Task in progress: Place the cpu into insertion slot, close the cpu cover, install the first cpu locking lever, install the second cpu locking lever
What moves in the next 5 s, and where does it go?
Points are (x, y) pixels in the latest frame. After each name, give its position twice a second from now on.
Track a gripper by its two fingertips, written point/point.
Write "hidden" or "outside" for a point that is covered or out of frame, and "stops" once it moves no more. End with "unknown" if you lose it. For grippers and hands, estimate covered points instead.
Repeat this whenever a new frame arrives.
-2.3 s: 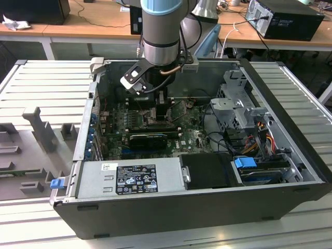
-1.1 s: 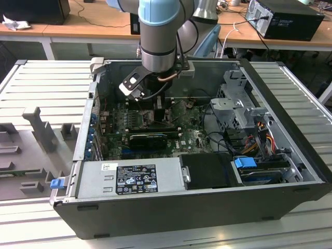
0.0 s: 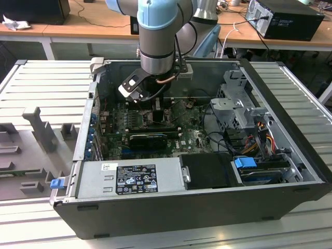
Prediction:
gripper: (157, 124)/(156, 114) (157, 124)/(156, 112) (157, 122)/(156, 110) (157, 118)/(156, 113) (157, 114)/(157, 114) (157, 113)/(157, 112) (158, 112)/(158, 112) (161, 112)/(161, 112) (161, 110)/(161, 110) stops

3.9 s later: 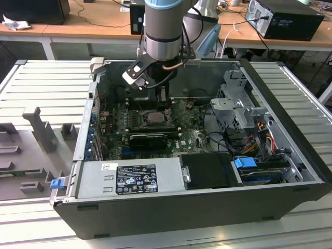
gripper: (161, 111)/(161, 111) (161, 110)/(161, 109) (162, 109)/(162, 109) (162, 109)/(162, 109) (162, 106)/(162, 106) (163, 103)/(163, 103) (166, 103)/(166, 102) (169, 103)/(169, 102) (171, 102)/(171, 102) (172, 102)/(172, 102) (174, 102)/(174, 102)

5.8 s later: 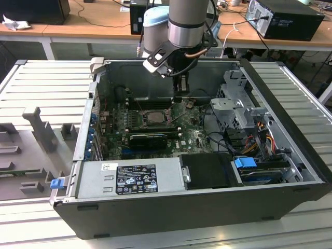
metal CPU cover frame: (177, 110) (177, 110) (177, 110) (177, 110) (177, 110) (177, 110) (177, 110) (177, 110) (176, 110) (175, 109) (170, 112)
gripper: (177, 102)/(177, 102) (179, 102)/(179, 102) (181, 102)/(181, 102) (185, 102)/(185, 102) (189, 104)/(189, 103) (190, 107)/(190, 107) (189, 107)/(189, 107) (188, 107)/(188, 107) (187, 107)/(187, 107) (185, 107)/(185, 107) (183, 107)/(183, 107)

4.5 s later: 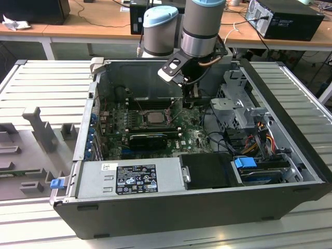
metal CPU cover frame: (175, 109) (170, 112) (166, 114) (161, 116) (157, 117) stops
gripper: (185, 107)/(185, 107) (183, 107)/(183, 107) (178, 107)/(178, 107) (171, 108)/(171, 108) (166, 110)/(166, 109) (163, 112)/(163, 112) (158, 113)/(158, 113) (156, 113)/(156, 113) stops

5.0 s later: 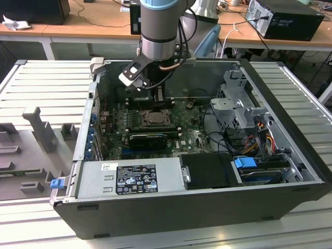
gripper: (156, 111)/(156, 110) (156, 108)/(156, 108) (157, 105)/(157, 105) (157, 101)/(157, 101) stops

